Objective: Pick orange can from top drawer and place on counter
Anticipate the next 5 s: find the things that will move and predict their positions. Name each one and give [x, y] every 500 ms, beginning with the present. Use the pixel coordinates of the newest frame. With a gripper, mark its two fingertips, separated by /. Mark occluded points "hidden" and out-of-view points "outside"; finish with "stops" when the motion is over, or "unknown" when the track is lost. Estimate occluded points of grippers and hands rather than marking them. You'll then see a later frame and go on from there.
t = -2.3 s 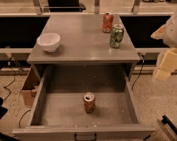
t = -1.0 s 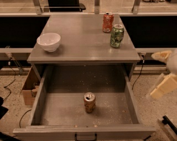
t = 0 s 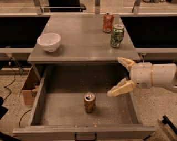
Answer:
orange can: [89, 102] [89, 102] [89, 102] [89, 102] [89, 102] [88, 100] [85, 85] [80, 65] [76, 45] [71, 23] [67, 11]
robot gripper with yellow fingers: [118, 59]/[108, 94] [114, 63]/[104, 98] [106, 70]/[96, 103] [97, 79]/[87, 110] [90, 88]/[82, 108] [86, 88]/[80, 103] [82, 73]/[76, 87] [78, 52]/[71, 65] [74, 31]/[66, 42] [66, 8]/[59, 17] [62, 0]/[55, 5]

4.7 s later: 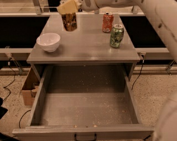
orange can: [69, 15] [66, 9] [62, 7] [62, 5] [65, 7] [68, 14] [69, 20] [69, 22] [69, 24] stops
robot gripper with yellow fingers: [64, 1]/[57, 9] [61, 0]/[55, 2] [57, 0]/[51, 0] [58, 0]/[52, 0] [62, 0]/[56, 1] [65, 2]/[59, 6] [67, 8]/[61, 12] [67, 10]/[60, 14] [67, 12]/[60, 17] [66, 14]/[59, 18] [68, 13]/[58, 20]

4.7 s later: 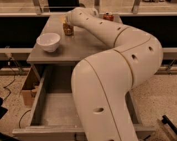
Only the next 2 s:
robot gripper with yellow fingers: [66, 14]/[59, 18] [69, 13]/[57, 20] [70, 7]/[55, 16] [69, 2]/[54, 12] outside

